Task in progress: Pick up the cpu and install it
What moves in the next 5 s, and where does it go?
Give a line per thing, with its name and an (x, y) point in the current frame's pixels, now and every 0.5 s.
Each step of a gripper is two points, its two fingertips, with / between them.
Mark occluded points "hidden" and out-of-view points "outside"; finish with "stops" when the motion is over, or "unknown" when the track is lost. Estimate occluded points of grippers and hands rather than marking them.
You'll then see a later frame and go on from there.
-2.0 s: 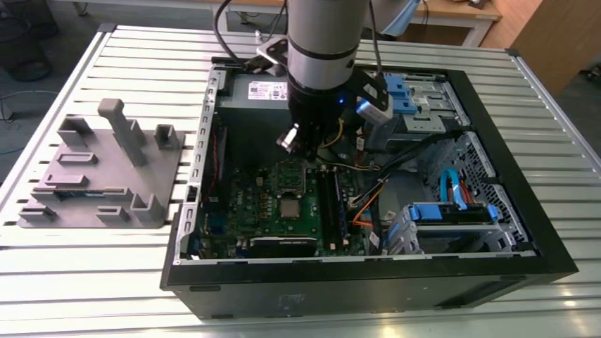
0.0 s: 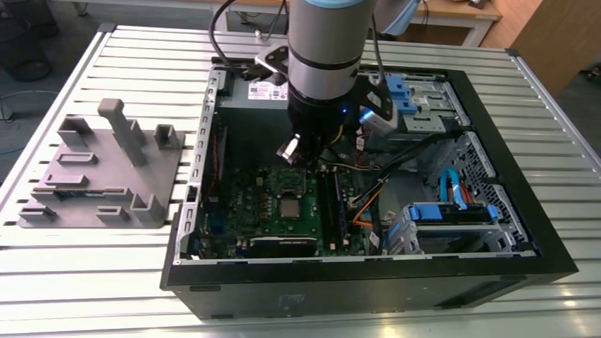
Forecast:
metal CPU socket load plate: (290, 179) (290, 181) (290, 184) (290, 191) (290, 198) (290, 204) stops
gripper: (311, 174)/(311, 174) (311, 177)/(311, 177) (311, 181)/(311, 181) (312, 183)/(311, 183) (312, 183)/(311, 184) (312, 183)/(311, 184) (311, 184)/(310, 184) (307, 185)/(307, 186) (306, 188)/(305, 188) stops

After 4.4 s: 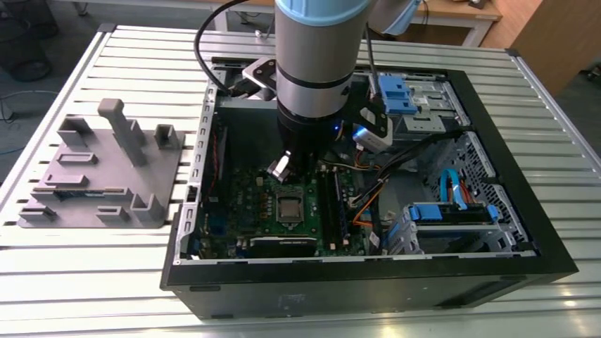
gripper: (304, 188)/(304, 188) (303, 188)/(303, 188) (302, 187)/(302, 188) (302, 186)/(302, 186) (302, 185)/(302, 185) (302, 185)/(302, 185) (303, 183)/(302, 183) (303, 180)/(303, 180) (303, 179)/(303, 179) (304, 177)/(303, 177) (305, 174)/(305, 174)

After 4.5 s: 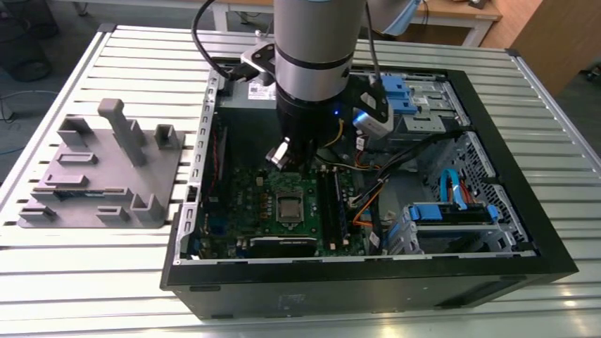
gripper: (304, 177)/(303, 177) (305, 174)/(305, 174) (306, 173)/(305, 173) (306, 171)/(306, 171) (307, 168)/(307, 169) (308, 166)/(308, 166) stops

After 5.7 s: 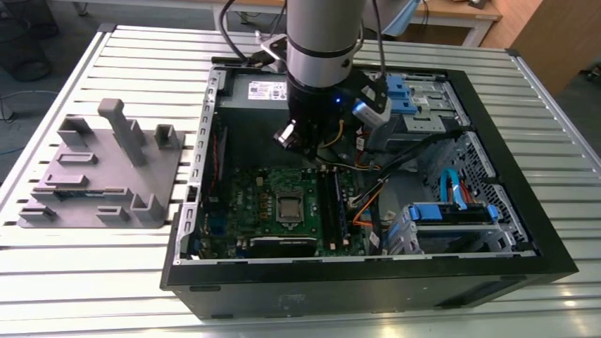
gripper: (310, 163)/(310, 163) (310, 164)/(310, 164) (310, 165)/(310, 165) (310, 166)/(309, 167) (309, 168)/(309, 168) (309, 168)/(309, 169) (309, 169)/(309, 169) (309, 170)/(309, 170) (310, 171)/(309, 171) (310, 174)/(310, 174) (310, 177)/(310, 177)

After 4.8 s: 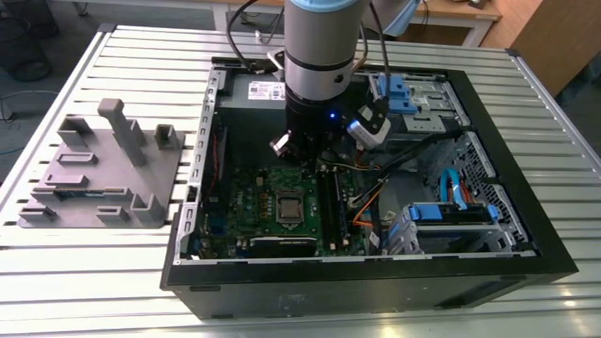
gripper: (310, 176)/(310, 176) (310, 178)/(310, 178) (310, 181)/(310, 181) (311, 183)/(310, 183) (311, 185)/(310, 185) (311, 187)/(311, 187) (311, 189)/(311, 189) stops

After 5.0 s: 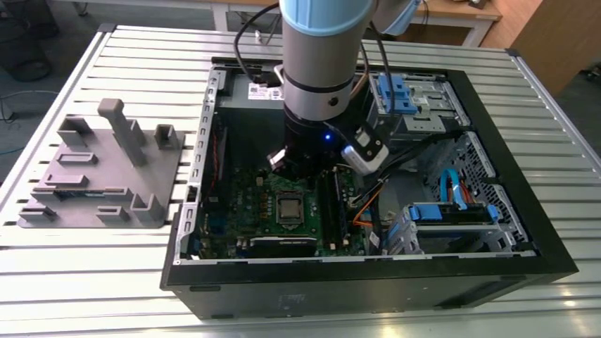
gripper: (310, 192)/(310, 193) (309, 194)/(309, 194) (309, 196)/(308, 196) (309, 199)/(308, 199) (309, 201)/(308, 201) stops

